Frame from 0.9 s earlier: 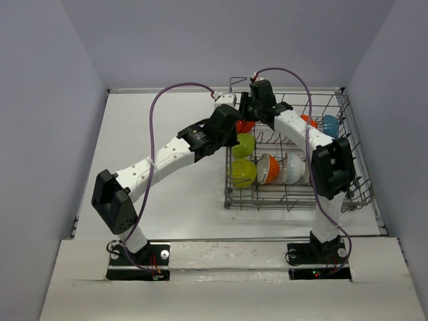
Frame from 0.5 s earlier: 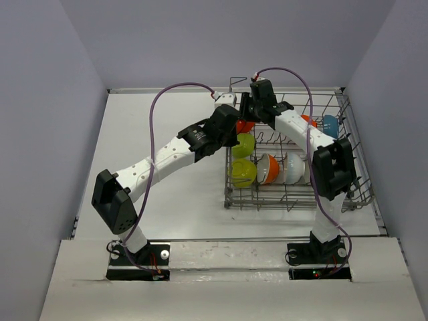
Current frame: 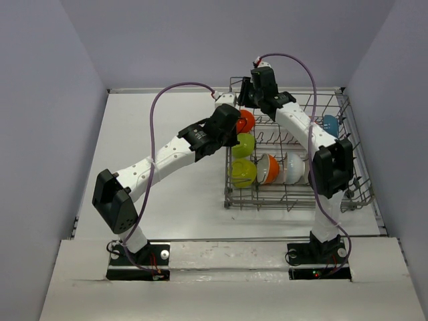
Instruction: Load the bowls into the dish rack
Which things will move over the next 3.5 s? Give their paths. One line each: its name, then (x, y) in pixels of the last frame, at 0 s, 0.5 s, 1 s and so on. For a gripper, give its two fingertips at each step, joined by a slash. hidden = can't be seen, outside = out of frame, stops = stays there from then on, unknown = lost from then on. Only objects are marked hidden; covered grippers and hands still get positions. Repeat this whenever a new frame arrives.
robot's left gripper: (233, 136)/(235, 136) (233, 136)/(235, 136) (233, 136)/(235, 136) (233, 136)/(235, 136) (233, 136)/(235, 136) (233, 136)/(235, 136) (231, 133)/(244, 134) (221, 125)/(244, 124)
robot's right gripper: (239, 100)/(247, 101) (234, 107)/(241, 107) (233, 109)/(240, 109) (234, 113)/(241, 113) (236, 104)/(244, 105) (241, 89)/(252, 90) (251, 86)/(264, 88) (260, 87)/(275, 89)

